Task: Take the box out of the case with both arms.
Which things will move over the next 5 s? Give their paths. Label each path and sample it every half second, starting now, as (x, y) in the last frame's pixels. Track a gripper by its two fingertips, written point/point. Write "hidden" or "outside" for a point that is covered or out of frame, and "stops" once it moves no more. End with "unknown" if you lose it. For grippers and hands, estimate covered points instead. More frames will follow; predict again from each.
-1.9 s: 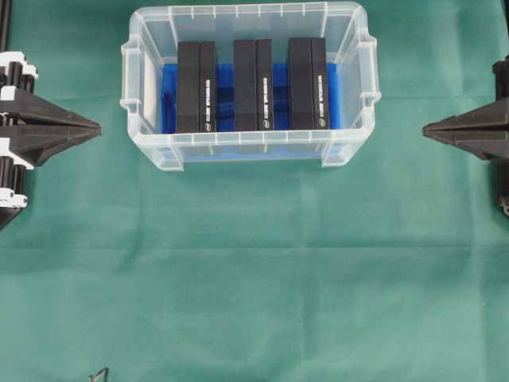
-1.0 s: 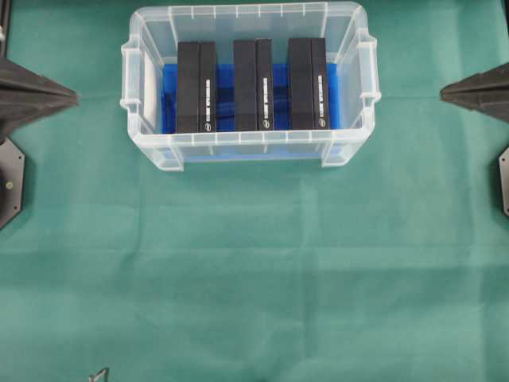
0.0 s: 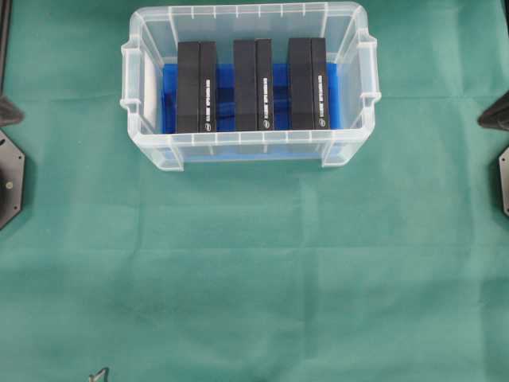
left gripper: (22, 114)/(22, 119) outside outside outside outside outside outside (36, 52)/(36, 57) (42, 48)/(40, 52) (76, 40)/(24, 44) (143, 30)/(100, 33)
right gripper: (479, 119)/(479, 123) outside outside outside (480, 57)/(507, 49) (480, 52)/(507, 45) (480, 43)/(507, 39) (480, 36)/(507, 33) (478, 34)/(506, 33) (440, 31)/(486, 25) (353, 33)/(403, 25)

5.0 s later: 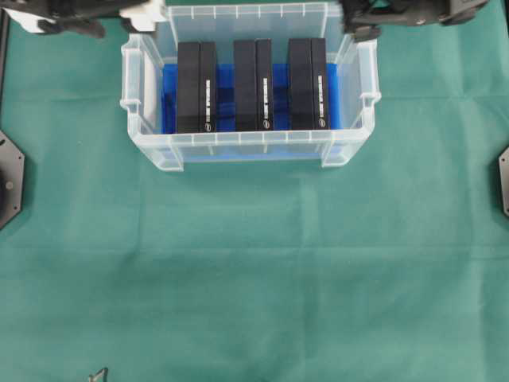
left gripper: (143, 30)/(100, 33) (199, 30)/(146, 29) (213, 33)/(160, 31) (218, 36)/(165, 34) (220, 38)/(168, 36) (220, 39)/(169, 37) (220, 39)/(169, 37) (220, 40)/(168, 38) (220, 47)/(168, 45) (220, 57)/(169, 55) (221, 67)/(170, 66)
right gripper: (352, 33)/(402, 25) (292, 33)/(342, 28) (286, 37)/(336, 32) (283, 39)/(333, 34) (283, 41)/(333, 36) (282, 41)/(332, 37) (282, 41)/(332, 37) (282, 41)/(332, 37) (282, 47)/(332, 43) (282, 57)/(332, 54) (282, 68)/(332, 64)

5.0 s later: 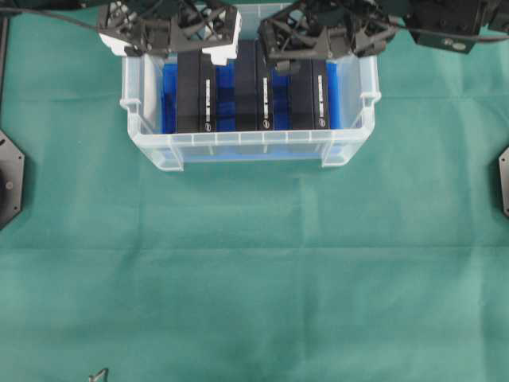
black camera box: (197, 94) (197, 94) (197, 94) (197, 94) (197, 94) (196, 94) (197, 88) (198, 82) (192, 67) (175, 47) (166, 38)
black camera box: (308, 92) (308, 92) (307, 92) (307, 92) (307, 92) (309, 91) (309, 82) (309, 74) (320, 47) (332, 20) (337, 10)
left gripper: (221, 67)/(170, 66) (222, 80)/(172, 80) (223, 87)/(172, 87) (223, 93)/(173, 93) (221, 94)/(174, 94) (216, 95)/(177, 95) (217, 85)/(177, 85) (218, 76)/(177, 76) (213, 56)/(169, 55) (201, 32)/(152, 30) (194, 21)/(143, 19)
right gripper: (282, 68)/(332, 64) (281, 80)/(332, 77) (281, 87)/(332, 84) (281, 92)/(332, 89) (282, 93)/(331, 90) (289, 93)/(328, 90) (289, 82)/(329, 78) (289, 71)/(329, 67) (297, 38)/(341, 33) (307, 9)/(356, 7) (311, 0)/(362, 0)

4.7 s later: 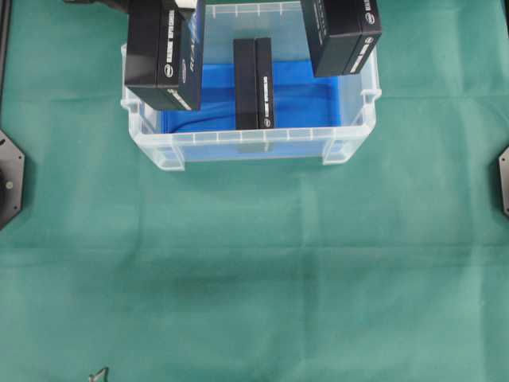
black camera box: (166, 38) (166, 38) (166, 37) (165, 37) (165, 37) (165, 37) (166, 79) (155, 165) (149, 209) (144, 234) (144, 235)
black camera box: (337, 10) (337, 11) (337, 12) (337, 12) (337, 12) (337, 12) (334, 54) (348, 145) (354, 186) (356, 206) (356, 207)
left gripper: (194, 22)/(143, 19) (194, 21)/(143, 19) (193, 21)/(142, 18) (193, 21)/(142, 18) (193, 21)/(142, 18) (193, 21)/(142, 18) (194, 69)/(142, 66) (184, 163)/(131, 160) (178, 208)/(124, 205) (175, 234)/(119, 230) (175, 235)/(119, 232)
right gripper: (311, 0)/(362, 0) (311, 0)/(362, 0) (311, 1)/(362, 0) (311, 1)/(362, 0) (311, 1)/(362, 0) (311, 1)/(362, 0) (306, 47)/(359, 42) (319, 149)/(374, 144) (324, 197)/(380, 190) (326, 221)/(382, 214) (326, 222)/(383, 215)

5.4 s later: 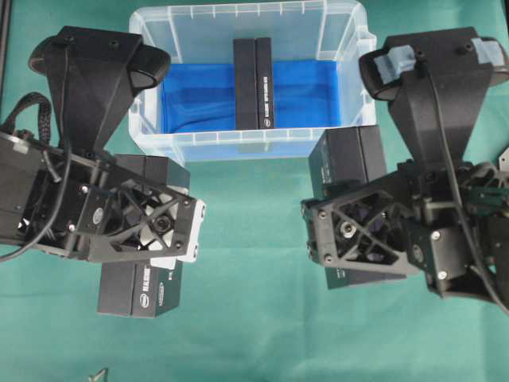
black camera box: (144, 235) (144, 235) (154, 245) (163, 256) (181, 266) (190, 271) (192, 271) (196, 271) stops
black camera box: (356, 207) (356, 207) (342, 222) (328, 237) (320, 247) (317, 251) (317, 251) (317, 254) stops
left gripper: (175, 235)/(119, 232) (175, 235)/(119, 232) (182, 245)/(131, 243) (189, 256)/(143, 255) (203, 264)/(161, 264) (211, 267)/(170, 267) (213, 267)/(171, 267) (219, 268)/(172, 268) (224, 268)/(172, 268) (222, 262)/(165, 261) (211, 241)/(147, 235)
right gripper: (326, 222)/(383, 215) (326, 222)/(383, 215) (316, 236)/(367, 230) (305, 251)/(352, 244) (299, 259)/(342, 253) (297, 262)/(338, 256) (296, 262)/(339, 256) (293, 262)/(342, 256) (291, 263)/(344, 255) (300, 256)/(356, 249) (318, 239)/(381, 230)

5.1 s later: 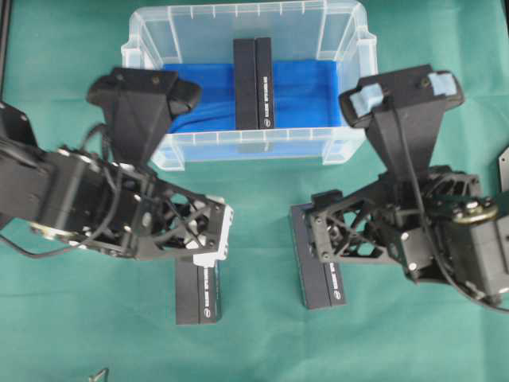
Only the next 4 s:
left gripper: (209, 236)/(143, 229) (204, 227)/(135, 220) (204, 227)/(135, 220) (204, 227)/(135, 220) (204, 227)/(135, 220) (204, 227)/(135, 220) (164, 223)/(98, 217) (115, 219)/(53, 213) (65, 215)/(8, 209)
right gripper: (321, 235)/(387, 226) (324, 228)/(393, 220) (324, 228)/(393, 220) (324, 228)/(393, 220) (324, 228)/(393, 220) (324, 228)/(393, 220) (367, 216)/(426, 208) (419, 202)/(468, 194) (471, 187)/(507, 180)

